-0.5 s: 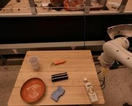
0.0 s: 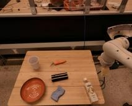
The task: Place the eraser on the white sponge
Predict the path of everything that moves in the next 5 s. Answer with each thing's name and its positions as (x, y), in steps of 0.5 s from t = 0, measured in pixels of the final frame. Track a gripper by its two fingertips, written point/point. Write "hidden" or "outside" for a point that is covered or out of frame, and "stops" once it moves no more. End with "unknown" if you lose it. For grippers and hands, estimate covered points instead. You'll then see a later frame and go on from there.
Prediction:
robot's right gripper: (102, 76)/(98, 61) (102, 76)/(98, 61) (102, 76)/(98, 61) (95, 75)/(91, 60) (88, 73)/(84, 59) (82, 73)/(77, 59) (76, 74)/(69, 60) (73, 74)/(65, 61) (70, 74)/(62, 62) (69, 74)/(60, 63) (67, 75)/(57, 64)

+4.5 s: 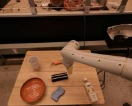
robot's right gripper: (69, 74)/(60, 63) (67, 75)/(57, 64) (66, 76)/(56, 66) (65, 77)/(55, 67) (65, 78)/(55, 69) (66, 79)/(56, 69) (66, 79)/(56, 69) (65, 80)/(56, 70) (65, 80)/(56, 70) stops

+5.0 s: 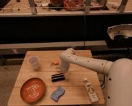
black striped eraser: (60, 77) (59, 78) (58, 79) (58, 80) (57, 81) (57, 81) (56, 82) (55, 83) (55, 84) (54, 85) (54, 86)
robot's right gripper: (65, 80)/(56, 71) (65, 80)/(55, 71) (65, 80)/(55, 72) (64, 80)/(55, 72) (63, 80)/(54, 72) (59, 77)/(56, 75) (58, 75)/(56, 75) (58, 77)/(56, 76) (58, 79)/(56, 78) (57, 81)/(56, 80) (57, 82)/(56, 81)

